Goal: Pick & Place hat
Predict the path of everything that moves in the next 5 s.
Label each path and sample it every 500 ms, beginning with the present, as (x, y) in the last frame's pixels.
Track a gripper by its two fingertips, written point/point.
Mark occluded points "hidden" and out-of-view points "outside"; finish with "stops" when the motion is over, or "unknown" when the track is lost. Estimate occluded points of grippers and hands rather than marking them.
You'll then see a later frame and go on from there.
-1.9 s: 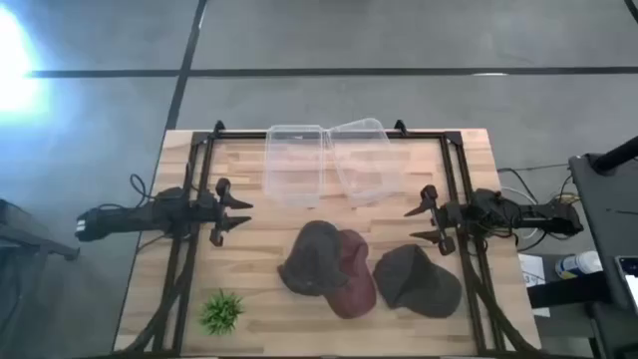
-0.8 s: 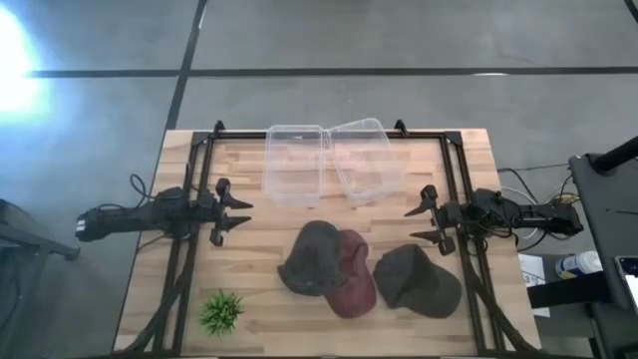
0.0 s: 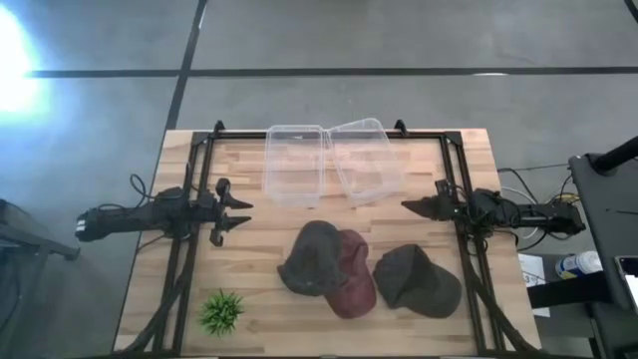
maroon cap: (348, 271) (348, 271) (348, 271) (346, 275) (345, 278) (344, 273) (338, 254) (331, 240) (327, 233) (334, 233) (327, 148)
charcoal gray cap: (313, 260) (313, 260) (313, 260) (314, 260) (314, 260) (313, 257) (304, 244) (293, 238) (287, 234) (295, 248) (298, 245)
dark olive-gray cap: (417, 282) (417, 282) (417, 282) (417, 282) (417, 282) (417, 282) (420, 274) (421, 268) stops
right gripper: (401, 202)/(401, 204) (391, 237)/(392, 240) (365, 284)/(365, 288) (357, 306)/(353, 311) (359, 310)/(350, 318) (357, 310)/(352, 314) (353, 290)/(351, 292) (346, 268)/(344, 270) (341, 257)/(339, 259) (345, 257)/(344, 259) (346, 172)/(346, 174)

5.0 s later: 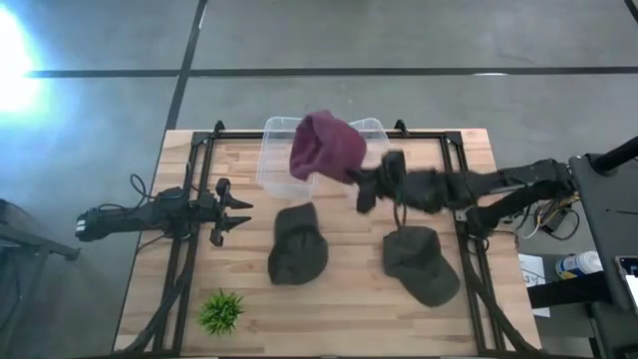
maroon cap: (327, 148) (309, 147) (294, 159) stops
charcoal gray cap: (298, 245) (305, 243) (305, 243) (305, 243) (305, 243) (305, 243) (307, 249) (344, 192) (376, 139) (371, 131) (352, 129)
right gripper: (346, 172)/(346, 174) (322, 154)/(322, 157) (312, 165)/(313, 171) (341, 219)/(342, 234) (328, 239)/(329, 257) (319, 249)/(327, 261) (324, 263)/(326, 265) (352, 200)/(354, 202) (374, 143)/(375, 145) (367, 127)/(368, 129) (353, 113)/(354, 115)

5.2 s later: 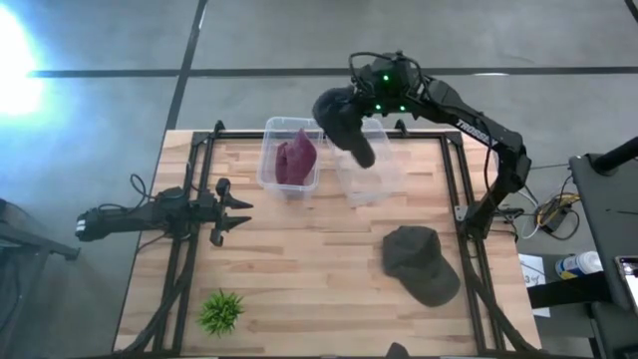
charcoal gray cap: (343, 124) (358, 153) (357, 159) stops
dark olive-gray cap: (421, 265) (421, 265) (421, 265) (421, 265) (421, 265) (419, 269) (416, 250) (411, 198) (402, 150) (376, 132) (366, 146)
right gripper: (347, 105)/(348, 107) (357, 137)/(360, 140) (361, 148)/(366, 157) (377, 184)/(383, 193) (403, 246)/(411, 257) (408, 263)/(413, 269) (409, 248)/(411, 250) (411, 199)/(411, 201) (406, 152)/(407, 155) (380, 124)/(381, 127) (364, 135)/(365, 138)

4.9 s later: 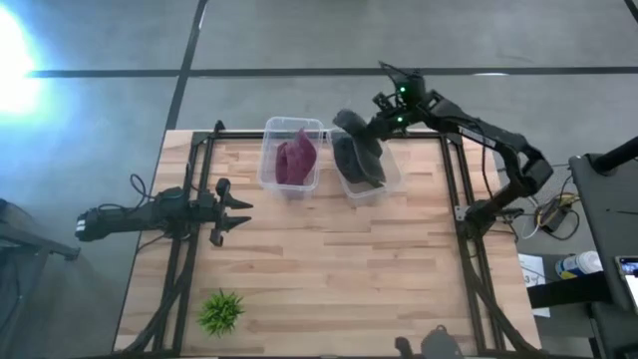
charcoal gray cap: (356, 162) (362, 162) (370, 166) stops
dark olive-gray cap: (364, 146) (372, 148) (381, 153) stops
clear plastic bin: (365, 163) (371, 162) (380, 165) stops
right gripper: (363, 133)/(364, 136) (371, 143)/(372, 146) (379, 149)/(381, 152) (388, 149)/(390, 152) (408, 164)/(408, 169) (404, 189)/(402, 196) (381, 200)/(379, 208) (391, 196)/(390, 202) (397, 181)/(396, 186) (401, 179)/(400, 185) (406, 203)/(406, 211)

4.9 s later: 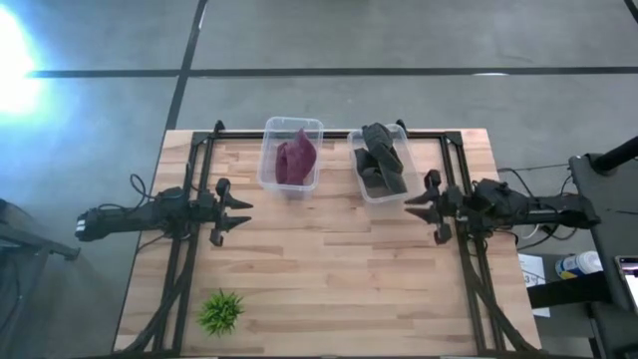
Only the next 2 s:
right gripper: (405, 201)/(405, 209) (408, 208)/(408, 216) (409, 213)/(410, 221) stops

